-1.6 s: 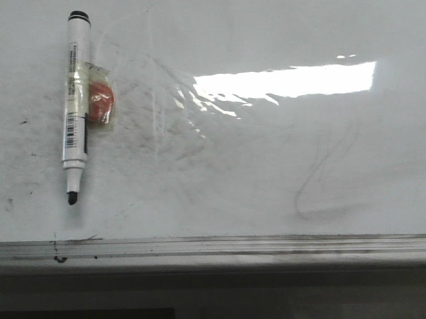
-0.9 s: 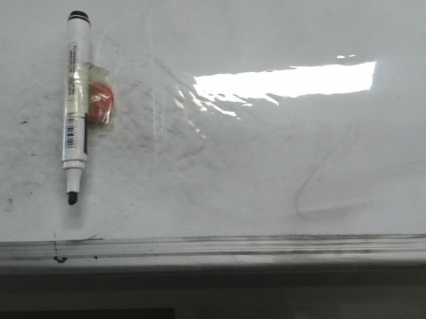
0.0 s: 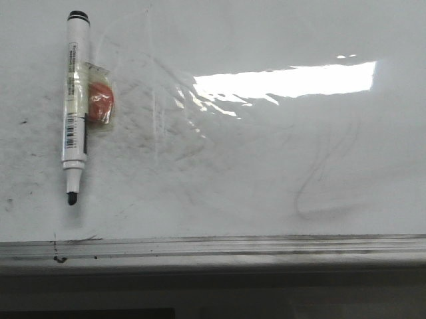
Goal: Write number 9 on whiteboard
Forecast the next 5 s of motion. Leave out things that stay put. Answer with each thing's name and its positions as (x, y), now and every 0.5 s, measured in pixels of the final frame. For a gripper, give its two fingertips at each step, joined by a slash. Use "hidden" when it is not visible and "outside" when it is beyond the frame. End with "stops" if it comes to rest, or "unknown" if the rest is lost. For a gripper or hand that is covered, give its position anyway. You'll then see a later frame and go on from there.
white marker with red magnet: (81, 105) (81, 105) (81, 105) (81, 105) (81, 105) (81, 105) (82, 105) (94, 110) (130, 122) (164, 130) (179, 77)
left gripper: outside outside outside outside outside (19, 120)/(31, 100) (96, 131)/(82, 122) (108, 138)/(92, 131) (127, 172)/(110, 153) (152, 194)/(132, 162) (107, 122)/(87, 99)

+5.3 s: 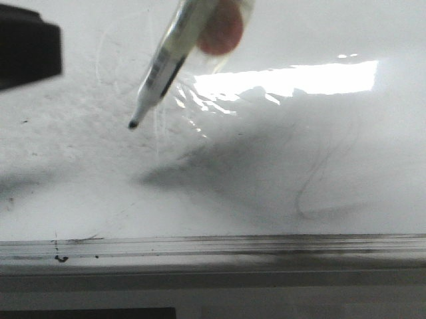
white marker with red magnet: (194, 25) (234, 0) (217, 0) (196, 37) (169, 62) (129, 76) (83, 95) (37, 115) (44, 116) stops
left gripper: (61, 50)/(41, 37) outside outside outside (79, 130)/(57, 98) (135, 143)/(110, 116) (95, 149)/(74, 133) (55, 155)/(39, 149) (61, 148)/(45, 142) (65, 144)/(49, 138) outside
right gripper: outside outside outside outside (163, 13)/(199, 16) (140, 12)/(185, 18) (132, 9)/(194, 20) (125, 7)/(203, 21) (143, 5)/(204, 16) (153, 5)/(204, 13) outside

